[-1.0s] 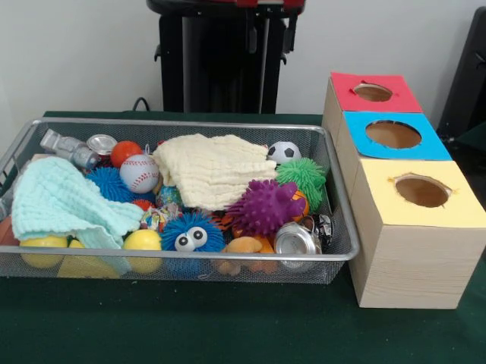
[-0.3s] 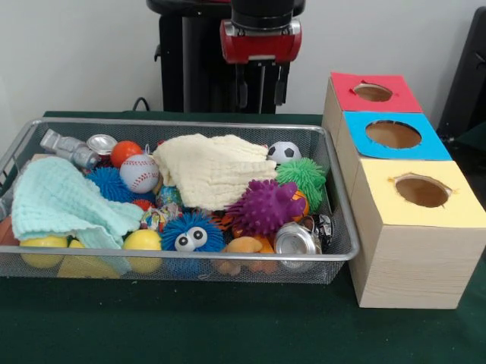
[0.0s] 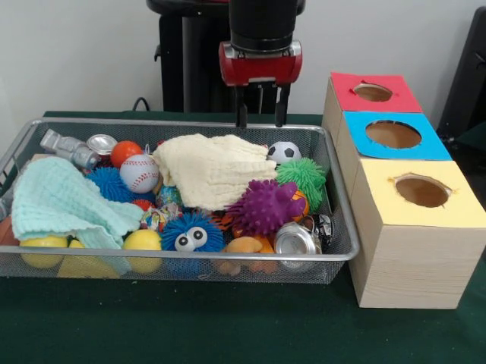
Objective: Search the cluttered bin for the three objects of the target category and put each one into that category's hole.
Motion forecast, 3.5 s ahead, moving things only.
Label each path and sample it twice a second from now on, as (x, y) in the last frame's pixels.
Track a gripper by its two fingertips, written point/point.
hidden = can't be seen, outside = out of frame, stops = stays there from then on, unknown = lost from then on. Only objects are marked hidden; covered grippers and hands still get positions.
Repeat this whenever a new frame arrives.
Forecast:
gripper: (273, 131)/(245, 133) (274, 165)/(245, 168) (251, 200)/(221, 203) (252, 232)/(223, 235) (264, 249)/(237, 253) (259, 251)/(232, 255) (238, 252)/(237, 252) (233, 252)/(232, 252)

